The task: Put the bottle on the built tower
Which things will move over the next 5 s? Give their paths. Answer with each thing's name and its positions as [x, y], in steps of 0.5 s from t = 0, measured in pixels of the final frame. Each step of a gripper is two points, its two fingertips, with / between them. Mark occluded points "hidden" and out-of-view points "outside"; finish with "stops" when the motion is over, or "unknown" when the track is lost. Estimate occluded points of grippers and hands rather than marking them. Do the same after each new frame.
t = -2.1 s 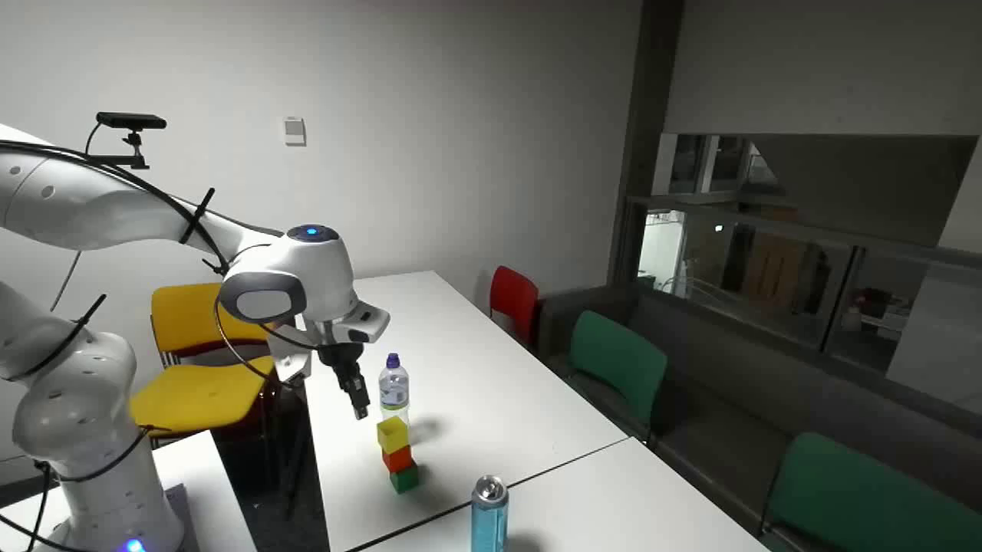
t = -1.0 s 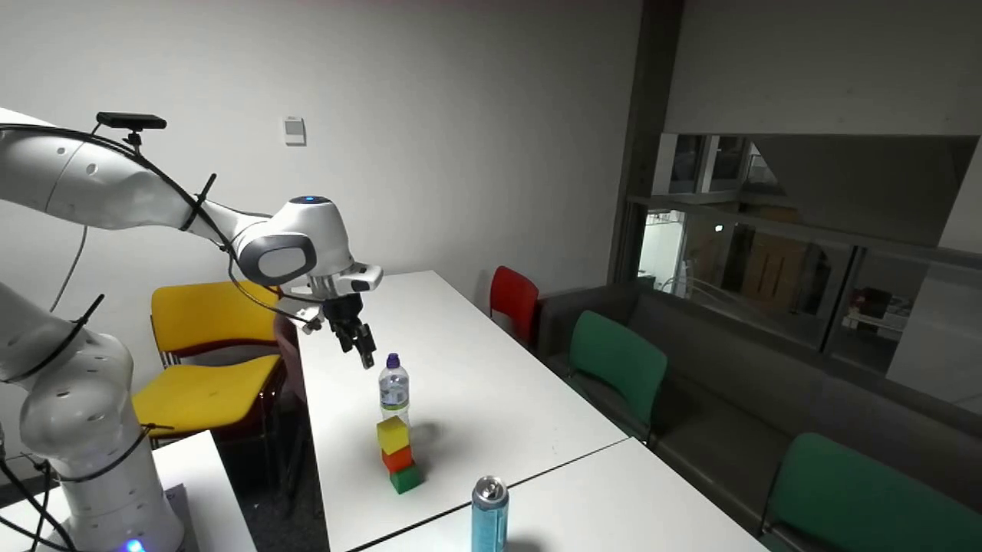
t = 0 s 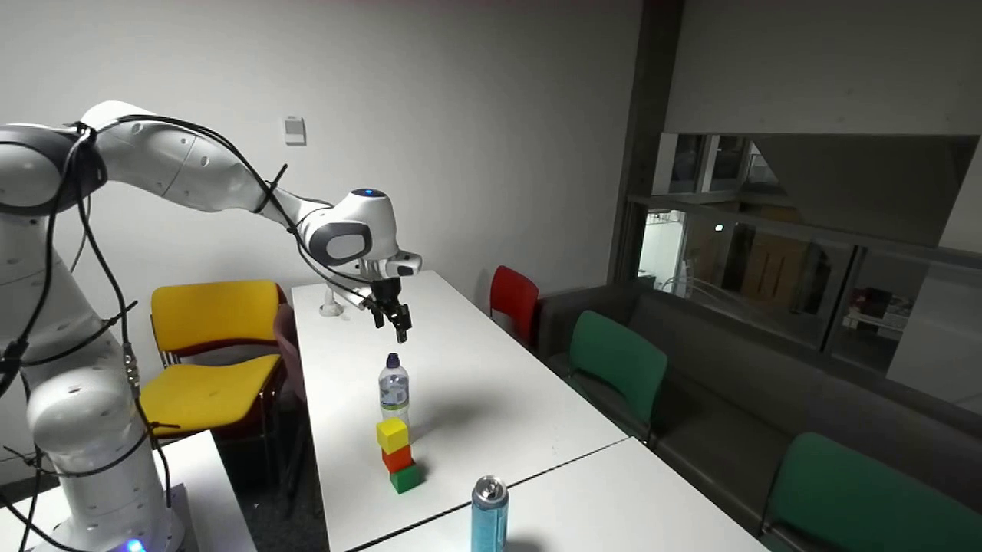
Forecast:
gripper: [404, 343]/[383, 329] [407, 344]/[386, 330] [403, 346]/[383, 332] [394, 360]/[377, 345] [397, 356]/[380, 341] [404, 341]/[390, 327] [406, 354]/[393, 341] [401, 363]/[389, 348] [398, 370]/[387, 353] [395, 376]/[387, 363] [395, 374]/[390, 366]

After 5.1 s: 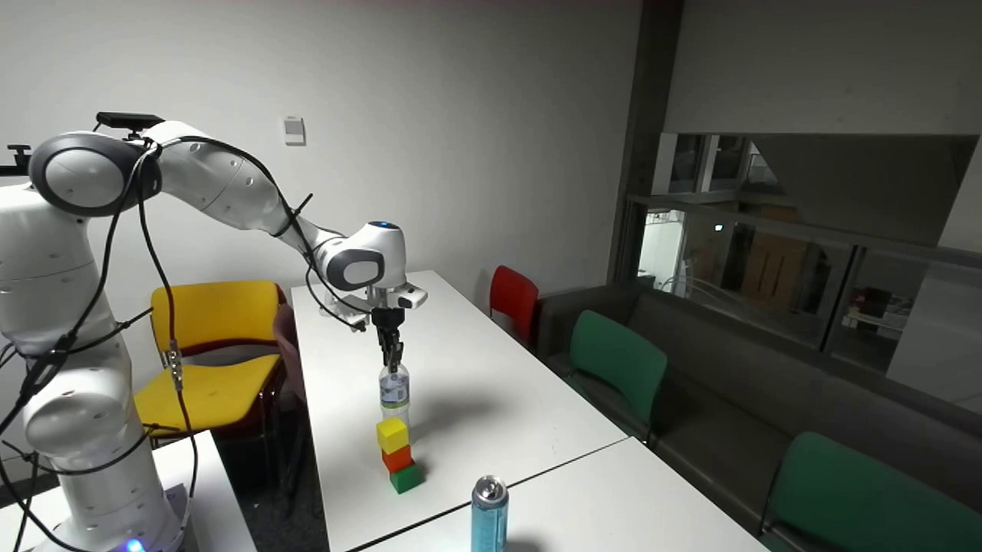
clear plastic bottle with purple cap: [394, 396] [392, 389] [389, 382] [389, 369] [391, 356] [374, 354] [361, 356] [361, 358] [361, 361] [361, 365] [361, 373]
gripper: [395, 373]/[390, 366] [398, 364]/[393, 358] [386, 352]/[383, 345] [376, 341]/[374, 333] [374, 324]/[372, 317] [357, 322]/[356, 314] [344, 325]/[343, 317] [344, 326]/[342, 317] [346, 328]/[345, 319] [346, 332]/[346, 323] [349, 340]/[350, 331]

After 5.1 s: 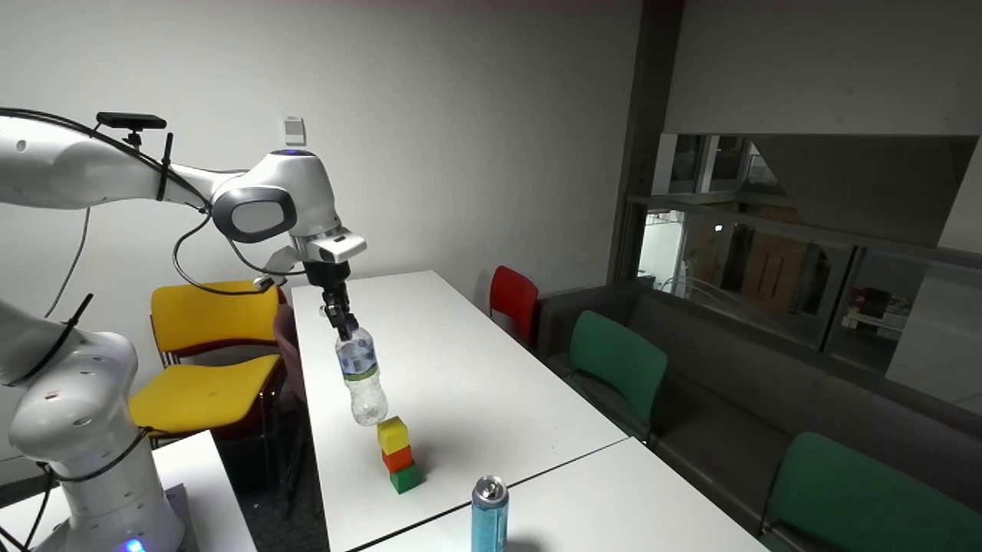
clear plastic bottle with purple cap: [361, 374] [362, 366] [365, 360] [371, 359] [376, 362] [378, 370] [379, 371] [380, 373] [383, 372] [389, 370] [391, 375]
gripper: [350, 340]/[351, 331] [353, 330]/[355, 321] [353, 323]/[355, 315] [360, 322]/[362, 314] [369, 325]/[371, 317] [371, 332]/[373, 324] [372, 337]/[373, 329] [373, 338]/[374, 330] [376, 335]/[378, 327] [384, 331]/[385, 322] [387, 339]/[388, 331]

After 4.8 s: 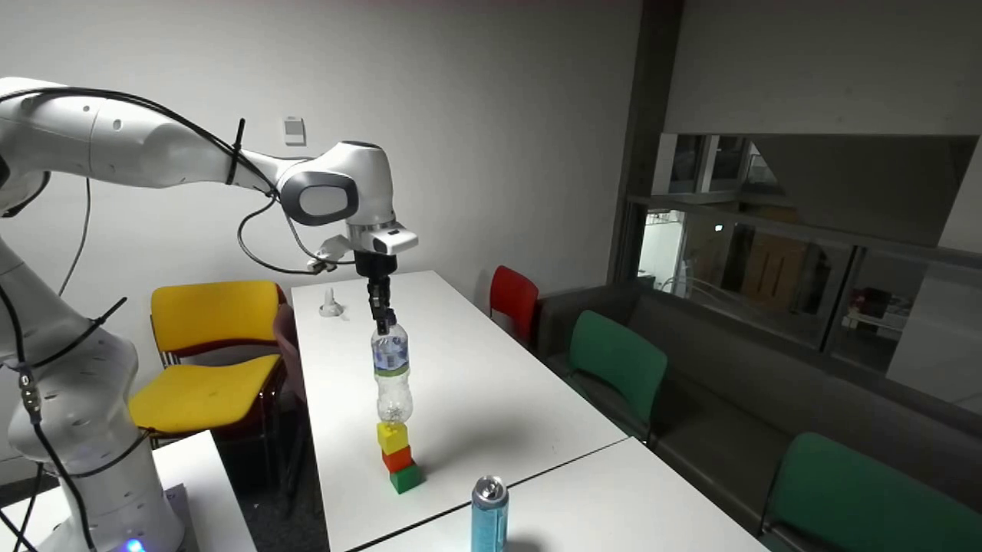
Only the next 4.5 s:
clear plastic bottle with purple cap: [391, 373] [391, 380] [393, 382] [393, 382] [394, 382] [405, 385] [471, 430] [537, 480] [565, 477] [571, 479]
gripper: [386, 335]/[388, 327] [387, 343]/[389, 334] [389, 343]/[391, 335] [390, 343]/[391, 335] [389, 344]/[391, 334] [388, 345]/[392, 325] [388, 345]/[392, 324] [388, 345]/[392, 324] [391, 339]/[394, 318] [387, 319]/[389, 298]

